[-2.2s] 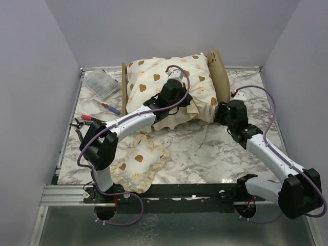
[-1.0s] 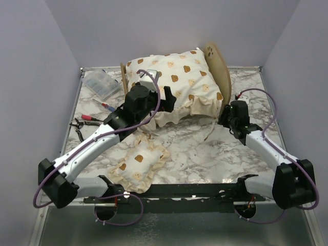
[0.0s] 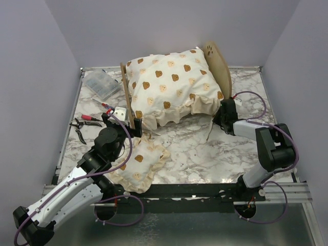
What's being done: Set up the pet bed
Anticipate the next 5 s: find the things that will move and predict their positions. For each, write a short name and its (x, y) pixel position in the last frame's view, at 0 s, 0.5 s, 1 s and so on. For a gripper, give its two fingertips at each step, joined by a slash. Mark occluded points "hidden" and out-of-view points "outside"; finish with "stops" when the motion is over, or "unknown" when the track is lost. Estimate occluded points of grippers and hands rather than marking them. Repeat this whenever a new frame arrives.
wooden pet bed frame: (176, 88) (176, 88) (176, 88) (176, 88) (176, 88) (176, 88) (176, 88) (162, 85) (154, 85) stops
large bear-print mattress with ties: (172, 87) (173, 87) (173, 87) (173, 87) (173, 87) (173, 87) (173, 87) (159, 84) (152, 84) stops
robot's left gripper: (121, 115)/(141, 119) (120, 114)/(140, 118) (119, 114)/(139, 118) (116, 114)/(136, 117) (114, 114)/(135, 116) (116, 114)/(137, 117) (136, 111)/(154, 117) (152, 116)/(169, 121) (169, 123)/(185, 129) (168, 124)/(185, 126) (168, 125)/(184, 128)
robot's right gripper: (215, 118)/(219, 120) (216, 117)/(217, 118) (221, 125)/(221, 125) (240, 133)/(240, 133) (239, 135)/(239, 135) (232, 103)/(244, 108) (221, 92)/(234, 94) (199, 96)/(211, 98) (202, 92)/(218, 92) (209, 116)/(226, 117) (218, 132)/(234, 135)

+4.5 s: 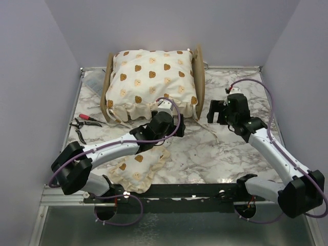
robot's left gripper: (168, 124)/(185, 126) (168, 125)/(184, 128) (166, 126)/(183, 129) (166, 128)/(183, 130) (165, 128)/(182, 130) (164, 128)/(181, 130) (164, 128)/(181, 130) (163, 128)/(180, 130) (162, 129)/(179, 131) (168, 131)/(185, 134) (183, 134)/(194, 139)
robot's right gripper: (208, 115)/(225, 116) (218, 132)/(234, 135) (209, 136)/(223, 140) (204, 133)/(216, 134) (208, 135)/(211, 135) (196, 143)/(196, 143) (194, 134)/(202, 133) (206, 131)/(213, 129) (206, 130)/(207, 130) (208, 137)/(208, 137) (204, 138)/(204, 138)

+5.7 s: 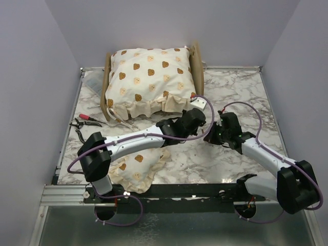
robot's left gripper: (194, 123)/(194, 123) (195, 98)/(195, 98) (189, 145)/(189, 145) (199, 154)/(208, 158) (184, 134)/(195, 136) (178, 131)/(189, 132) (180, 127)/(190, 129) (179, 127)/(190, 129) (187, 120)/(197, 122) (190, 111)/(199, 111) (194, 111)/(194, 111)
robot's right gripper: (204, 140)/(204, 140) (205, 144)/(205, 144) (206, 141)/(206, 141) (204, 140)/(204, 140) (196, 142)/(196, 142) (195, 145)/(201, 146) (203, 139)/(210, 140) (206, 139)/(206, 139) (208, 141)/(208, 141) (208, 143)/(208, 143) (207, 140)/(207, 140)

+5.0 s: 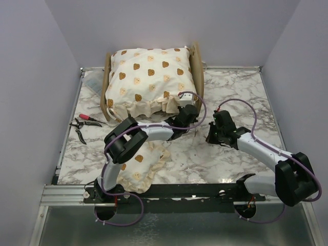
robot's left gripper: (193, 111)/(193, 111) (193, 114)/(193, 114) (194, 114)/(194, 114) (194, 115)/(194, 115) (195, 116)/(195, 116) (194, 117)/(196, 117) (186, 114)/(192, 114) (182, 114)/(186, 115) (185, 114)/(189, 115) stops
robot's right gripper: (207, 140)/(207, 140) (198, 121)/(198, 121) (198, 118)/(198, 118) (198, 115)/(198, 115) (192, 117)/(192, 117) (190, 118)/(190, 118) (189, 115)/(189, 115) stops

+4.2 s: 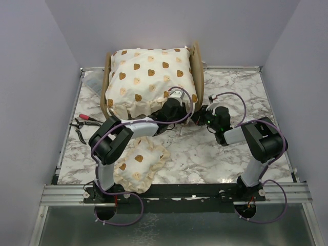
robot's right gripper: (188, 115)/(188, 115) (188, 115)/(188, 115) (188, 115)/(188, 115) (188, 115)/(188, 115) (188, 115)/(188, 115) (190, 117)/(193, 116) (184, 129)/(189, 128) (178, 127)/(184, 126) (179, 127)/(183, 127) stops

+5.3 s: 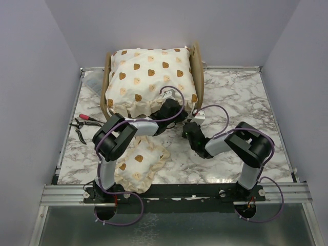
robot's left gripper: (187, 114)/(187, 114) (187, 112)/(187, 112) (188, 108)/(188, 108) (193, 103)/(193, 103) (190, 82)/(190, 82) (184, 71)/(184, 71) (182, 69)/(182, 69) (174, 64)/(174, 64) (173, 66)/(173, 66) (170, 62)/(170, 62) (173, 64)/(173, 64)
robot's right gripper: (184, 127)/(184, 127) (192, 130)/(192, 130) (201, 132)/(201, 132) (203, 130)/(203, 130) (204, 128)/(204, 128) (202, 124)/(202, 124) (207, 124)/(207, 124) (205, 120)/(205, 120) (205, 124)/(205, 124) (206, 121)/(206, 121) (207, 123)/(207, 123)

